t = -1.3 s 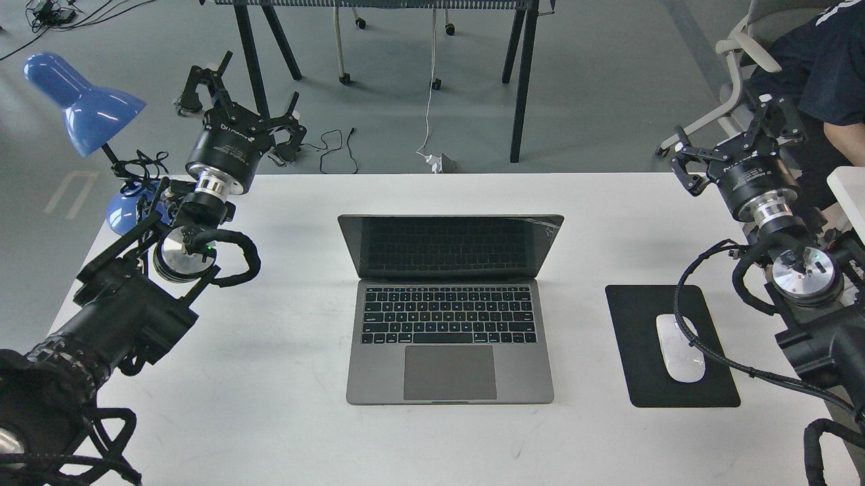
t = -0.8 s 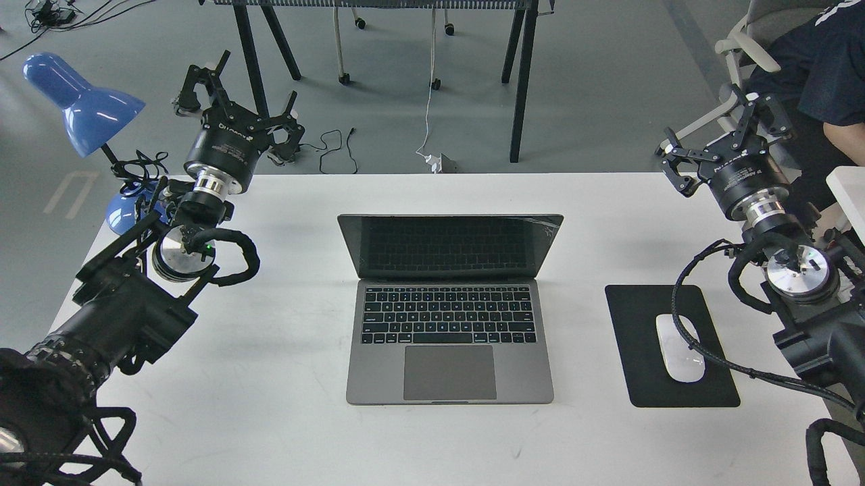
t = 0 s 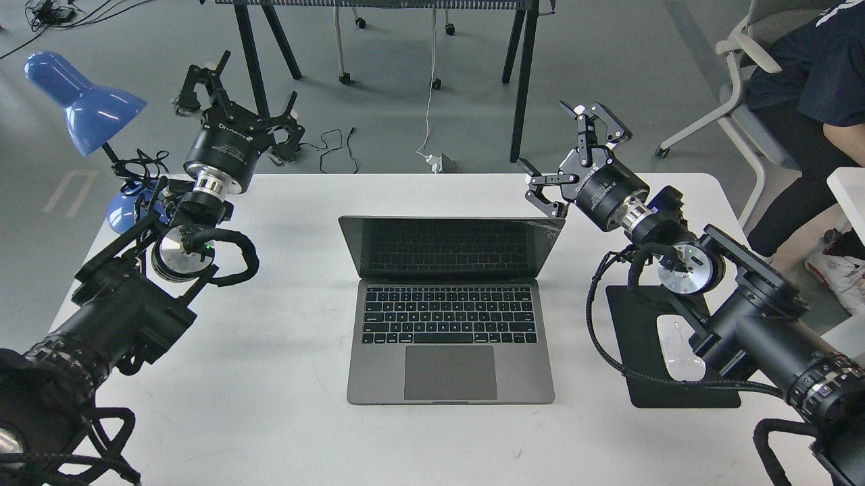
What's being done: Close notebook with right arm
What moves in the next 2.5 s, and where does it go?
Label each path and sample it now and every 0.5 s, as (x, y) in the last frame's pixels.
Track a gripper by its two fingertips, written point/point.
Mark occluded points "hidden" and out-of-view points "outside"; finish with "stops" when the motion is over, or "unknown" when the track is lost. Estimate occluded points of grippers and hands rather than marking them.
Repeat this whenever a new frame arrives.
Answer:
grey laptop: (450, 309) (450, 328) (450, 339) stops
robot's right gripper: (562, 106)/(524, 158) (535, 181)/(509, 235) (481, 285)/(487, 333) (480, 314)/(497, 354) (557, 162)/(539, 215) (722, 46)/(659, 97)

